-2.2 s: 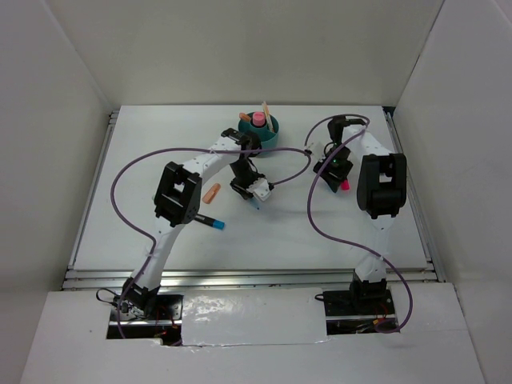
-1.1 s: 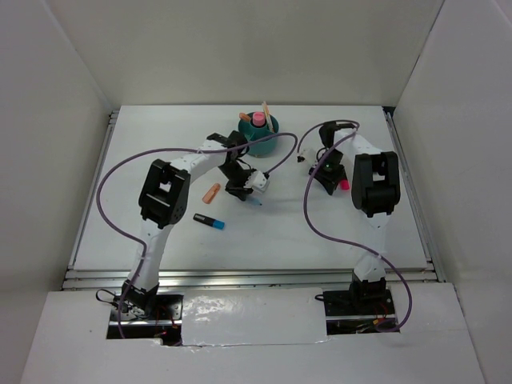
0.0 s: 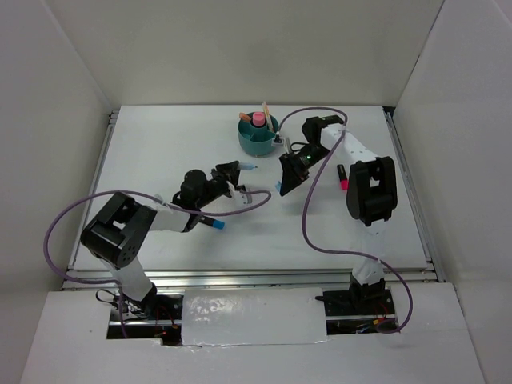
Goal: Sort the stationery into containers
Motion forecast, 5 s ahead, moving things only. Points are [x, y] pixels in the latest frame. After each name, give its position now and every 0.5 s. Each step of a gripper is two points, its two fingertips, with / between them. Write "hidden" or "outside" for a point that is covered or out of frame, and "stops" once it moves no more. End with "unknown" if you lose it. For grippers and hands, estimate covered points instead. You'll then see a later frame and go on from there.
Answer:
light blue highlighter pen: [242, 166] [239, 180] [237, 189] [237, 200] [237, 210] [234, 211] [232, 211] stops
light blue pen cap: [278, 186] [268, 197] [265, 207] [261, 218] [257, 230] [256, 234] [255, 236] [254, 238] [254, 238] [254, 234] [253, 232]
robot's left gripper: [238, 162]/[240, 169] [234, 181]/[235, 187] [234, 177]/[235, 183] [233, 204]/[234, 210] [234, 204]/[235, 209] [231, 208]/[231, 212] [228, 206]/[230, 210] [230, 208]/[232, 212] [230, 209]/[230, 213] [228, 207]/[229, 211] [226, 206]/[228, 210]
robot's right gripper: [281, 195]/[282, 193] [266, 202]/[267, 201] [268, 211]/[268, 210] [261, 225]/[260, 224] [260, 240]/[260, 238] [260, 240]/[260, 239] [259, 243]/[258, 242] [258, 246]/[258, 245] [258, 245]/[258, 245] [258, 241]/[258, 241] [257, 240]/[257, 239]

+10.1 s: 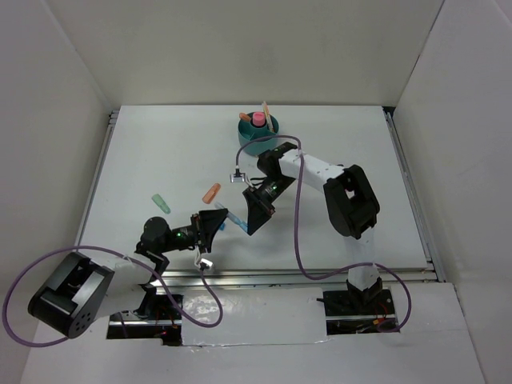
light blue pen cap: [244, 226] [242, 227] [241, 224] [242, 217] [245, 215] [245, 213] [245, 213] [245, 213] [246, 213] stops
robot's left gripper: [228, 211]/[228, 214] [228, 213]/[228, 216] [228, 211]/[228, 214] [228, 207]/[228, 210] [231, 208]/[231, 211] [232, 205]/[232, 209] [233, 204]/[233, 208] [233, 204]/[233, 208] [235, 205]/[235, 209] [235, 206]/[235, 210] [239, 211]/[238, 215]
robot's right gripper: [248, 234]/[247, 233] [245, 233]/[245, 233] [244, 231]/[244, 231] [245, 220]/[245, 222] [248, 218]/[248, 219] [248, 217]/[248, 218] [247, 216]/[248, 218] [247, 216]/[248, 217] [248, 216]/[249, 218] [248, 217]/[249, 218] [253, 215]/[254, 216]

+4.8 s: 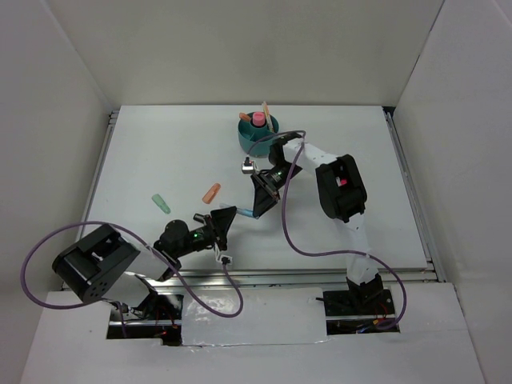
light blue highlighter pen: [236, 210] [238, 215] [237, 213] [259, 189] [265, 188] [263, 189] [265, 190] [267, 189] [266, 188] [249, 187] [243, 117]
light blue pen cap: [249, 214] [250, 214] [251, 209] [273, 187] [280, 186] [278, 186] hidden hidden hidden [263, 180] [248, 106]
robot's left gripper: [237, 209]/[237, 213] [251, 221]/[247, 233] [254, 221]/[249, 235] [240, 164]/[250, 187] [258, 178]/[261, 201] [267, 180]/[270, 201] [272, 181]/[275, 198] [277, 182]/[278, 193] [274, 187]/[275, 194] [262, 180]/[264, 186] [247, 103]/[251, 107]
robot's right gripper: [252, 216]/[253, 217] [251, 213]/[251, 214] [256, 206]/[256, 207] [280, 181]/[281, 182] [284, 185]/[285, 186] [280, 184]/[282, 185] [275, 188]/[278, 188] [275, 188]/[278, 189] [274, 188]/[277, 188] [310, 160]/[314, 162] [322, 163]/[326, 165]

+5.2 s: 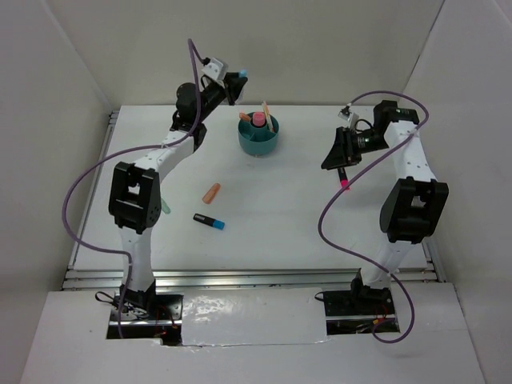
light blue highlighter pen: [241, 88] [244, 93] [250, 102] [251, 108] [252, 113] [250, 118] [245, 121] stops
light blue pen cap: [242, 75] [245, 79] [248, 89] [249, 95] [249, 100] [245, 107] [239, 114] stops
cream-colored pen: [268, 117] [268, 117] [268, 117] [263, 115] [258, 114] [256, 114] stops
robot's left gripper: [242, 75]/[247, 78] [238, 77]/[243, 77] [246, 90]/[251, 90] [247, 97]/[252, 97] [248, 96]/[253, 97] [242, 105]/[254, 107] [231, 77]/[244, 81] [191, 88]/[213, 96] [195, 183]/[206, 202] [206, 203]/[207, 222] [209, 207]/[206, 223]
robot's right gripper: [321, 167]/[326, 167] [319, 177]/[324, 177] [319, 182]/[325, 182] [315, 185]/[320, 184] [312, 188]/[317, 187] [312, 189]/[317, 188] [311, 186]/[316, 185] [315, 168]/[322, 166] [318, 192]/[330, 189] [317, 183]/[330, 181] [322, 178]/[333, 177]

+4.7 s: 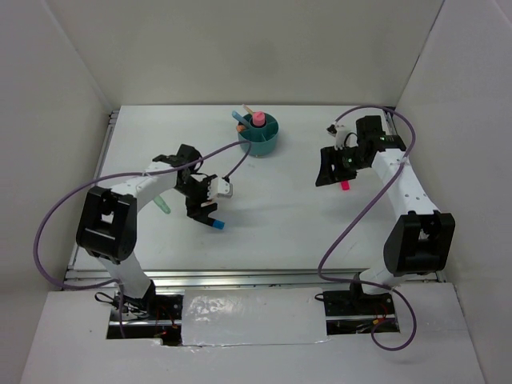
black marker with blue cap: [209, 222] [209, 221] [213, 216] [244, 173] [256, 162] [257, 162] [257, 163] [269, 157] [296, 140] [290, 120] [280, 120]
robot's left gripper: [208, 201]/[207, 219] [209, 211]/[206, 226] [211, 217]/[210, 224] [244, 169]/[247, 177] [255, 160]/[260, 166] [257, 158]/[262, 165] [259, 160]/[264, 166] [252, 153]/[268, 170] [199, 114]/[225, 127] [182, 135]/[208, 140] [180, 138]/[206, 142]
robot's right gripper: [317, 184]/[329, 181] [324, 176]/[335, 175] [327, 170]/[338, 171] [287, 153]/[296, 153] [269, 154]/[277, 154] [266, 156]/[274, 158] [265, 153]/[269, 154] [267, 153]/[269, 153] [302, 135]/[305, 135] [297, 112]/[300, 112] [283, 115]/[286, 115]

